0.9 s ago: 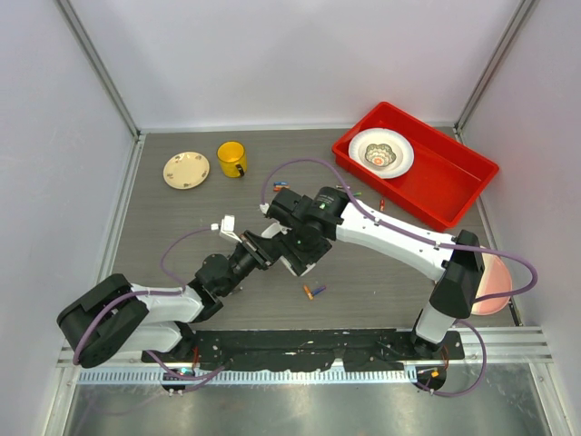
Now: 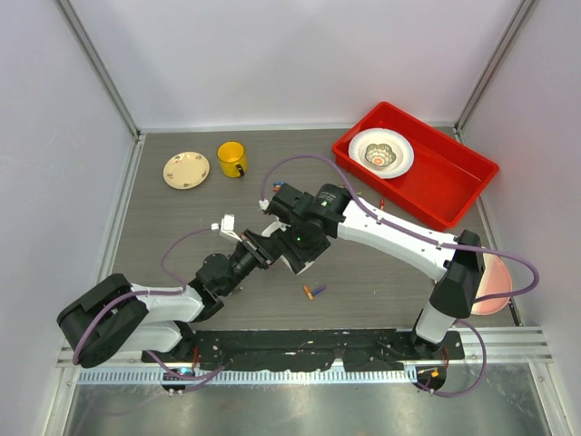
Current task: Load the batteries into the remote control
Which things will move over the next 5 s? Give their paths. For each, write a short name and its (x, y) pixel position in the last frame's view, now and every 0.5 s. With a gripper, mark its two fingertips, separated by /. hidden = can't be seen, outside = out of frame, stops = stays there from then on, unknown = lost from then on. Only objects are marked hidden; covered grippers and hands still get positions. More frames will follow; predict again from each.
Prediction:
white remote control: (288, 248) (289, 249) (291, 251) (292, 253) (293, 254) (293, 254) (293, 254) (293, 254) (294, 255) (296, 257) (293, 251)
robot's left gripper: (290, 239)/(292, 238) (293, 240)/(295, 239) (294, 242)/(296, 241) (297, 244)/(299, 243) (298, 245)/(300, 244) (298, 246)/(300, 245) (298, 246)/(300, 245) (298, 246)/(300, 244) (300, 246)/(301, 245) (301, 248)/(303, 247) (294, 239)/(295, 237)
robot's right gripper: (297, 271)/(311, 259) (299, 271)/(313, 259) (301, 274)/(315, 261) (302, 275)/(316, 263) (303, 276)/(317, 264) (302, 276)/(316, 265) (302, 276)/(316, 265) (302, 276)/(316, 265) (296, 274)/(319, 258) (286, 264)/(312, 248) (310, 245)/(333, 243)

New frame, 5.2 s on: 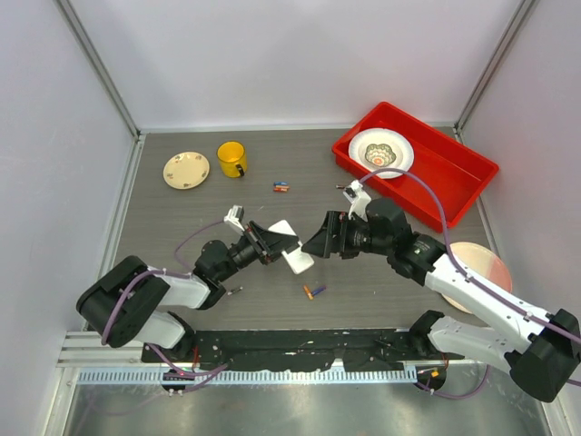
white remote control: (291, 247) (296, 247) (296, 246) (296, 246) (296, 246) (297, 245) (298, 244) (298, 240) (309, 231) (341, 216) (344, 222)
robot's left gripper: (297, 239)/(297, 236) (303, 240)/(303, 237) (304, 238)/(304, 236) (304, 238)/(304, 236) (305, 239)/(305, 236) (307, 239)/(307, 237) (310, 240)/(310, 238) (310, 236)/(310, 234) (307, 243)/(307, 235) (270, 223)/(268, 215) (246, 236)/(250, 229)
robot's right gripper: (303, 247)/(323, 247) (301, 249)/(313, 249) (303, 260)/(313, 260) (303, 263)/(310, 263) (303, 264)/(307, 264) (302, 263)/(305, 264) (298, 261)/(301, 263) (296, 258)/(298, 259) (301, 247)/(303, 247) (336, 233)/(343, 233) (354, 241)/(360, 239)

